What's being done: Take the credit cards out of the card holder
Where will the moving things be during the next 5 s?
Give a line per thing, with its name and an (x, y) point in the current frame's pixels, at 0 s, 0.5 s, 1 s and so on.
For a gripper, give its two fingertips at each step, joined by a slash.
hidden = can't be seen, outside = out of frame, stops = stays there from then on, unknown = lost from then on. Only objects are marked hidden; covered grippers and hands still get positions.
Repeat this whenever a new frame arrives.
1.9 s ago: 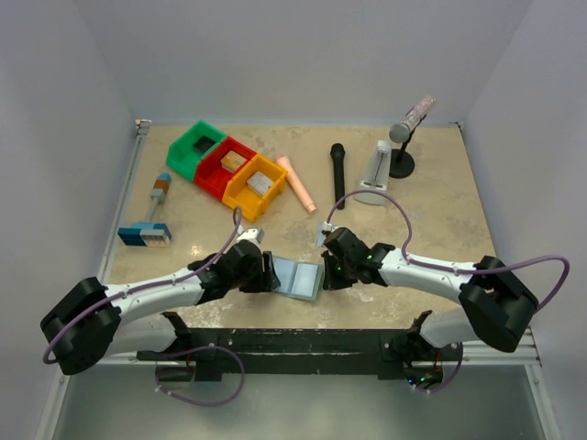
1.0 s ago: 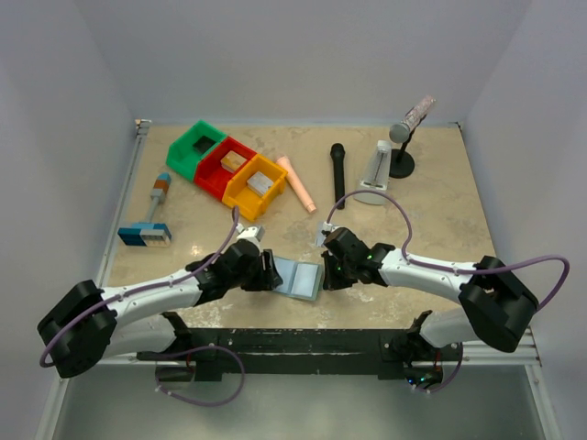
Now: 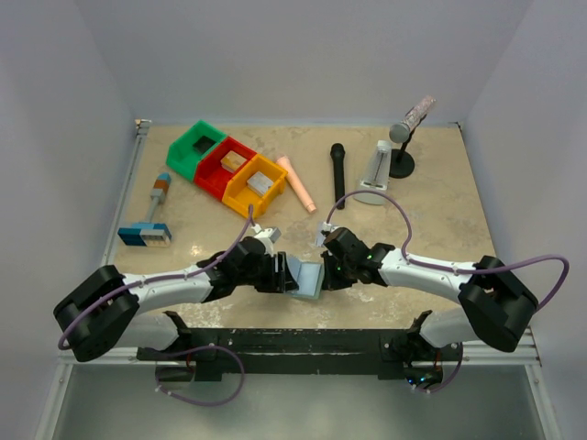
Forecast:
orange credit card: hidden hidden hidden (280, 274) (280, 274) (280, 274) (279, 276) (286, 282) (290, 284) stops
robot's left gripper: (284, 285)/(298, 286) (292, 284)/(305, 286) (302, 283)/(315, 285) (272, 256)/(284, 256) (259, 272)/(269, 270) (256, 278)/(267, 275) (257, 278)/(267, 276) (256, 282)/(266, 280) (263, 278)/(271, 277) (281, 276)/(281, 276) (280, 280)/(280, 280)
robot's right gripper: (325, 287)/(326, 287) (325, 287)/(325, 287) (329, 288)/(336, 286) (320, 279)/(325, 277) (286, 275)/(297, 274) (281, 278)/(293, 276) (283, 280)/(291, 277) (291, 285)/(298, 280) (292, 280)/(302, 273) (296, 276)/(304, 274) (293, 280)/(300, 279)

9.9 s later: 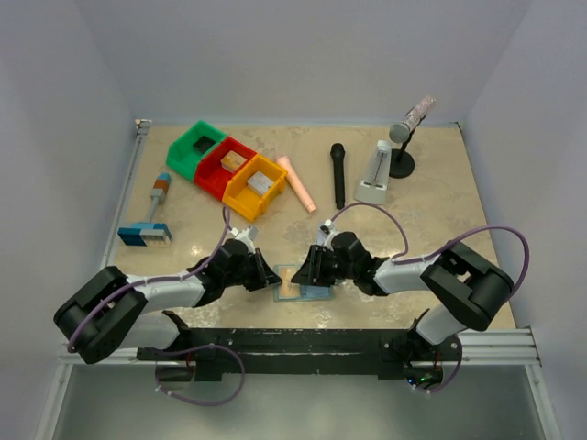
robot's left gripper: (281, 280)/(281, 280) (280, 279)/(280, 279) (278, 281)/(278, 281) (272, 281)/(272, 281) (271, 284)/(271, 284) (272, 283)/(272, 283) (271, 283)/(271, 283) (267, 278)/(267, 278) (277, 279)/(277, 279) stops

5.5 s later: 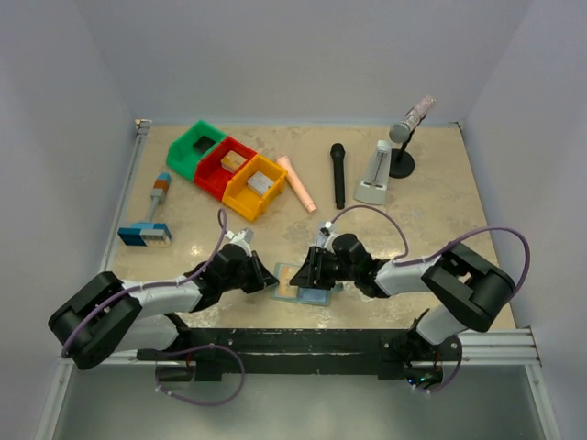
robot's right gripper: (291, 282)/(300, 284) (296, 273)/(307, 273) (285, 287)/(297, 288) (284, 285)/(297, 286) (284, 284)/(296, 285) (282, 279)/(293, 282) (276, 280)/(286, 282) (276, 282)/(286, 284) (278, 283)/(287, 285) (282, 284)/(291, 286) (286, 284)/(295, 285)

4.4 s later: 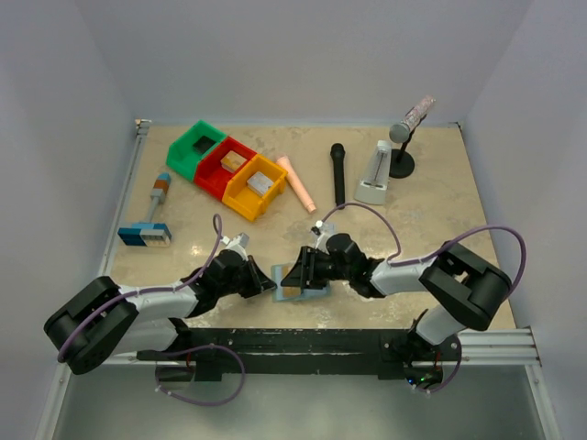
orange credit card: (292, 280) (296, 280) (300, 280) (303, 280) (317, 269) (340, 253) (352, 246) (350, 242) (349, 242) (345, 243) (343, 243)
robot's left gripper: (274, 284)/(274, 284) (274, 284)/(274, 284) (274, 284)/(274, 284) (274, 284)/(274, 284) (271, 285)/(271, 285) (268, 284)/(271, 283) (268, 277)/(277, 276) (269, 279)/(277, 278) (269, 281)/(276, 280) (269, 280)/(276, 279) (260, 283)/(270, 282)
robot's right gripper: (281, 284)/(290, 285) (285, 284)/(294, 285) (290, 283)/(298, 284) (299, 285)/(299, 285) (316, 275)/(316, 275) (347, 253)/(347, 253) (350, 248)/(350, 248) (349, 243)/(349, 243) (348, 244)/(352, 246) (352, 245)/(362, 249) (332, 253)/(346, 252)

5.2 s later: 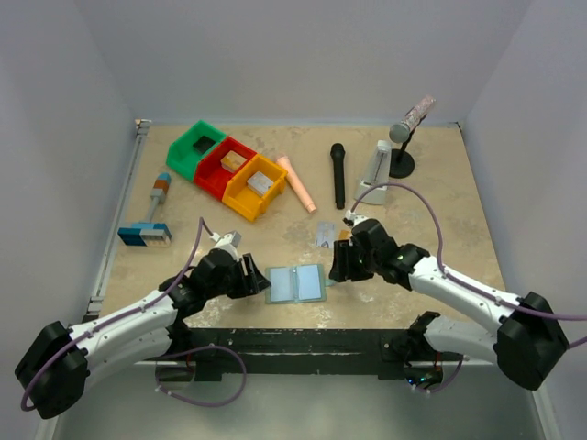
robot's left gripper: (255, 286)/(269, 283) (260, 288)/(271, 286) (265, 289)/(275, 287) (259, 283)/(271, 280) (261, 288)/(273, 287) (260, 284)/(271, 282) (263, 287)/(274, 286) (271, 285)/(282, 284) (282, 283)/(292, 283) (295, 279)/(305, 281) (296, 280)/(306, 281)
robot's right gripper: (330, 275)/(345, 273) (333, 282)/(335, 281) (332, 284)/(332, 284) (330, 286)/(331, 286) stops

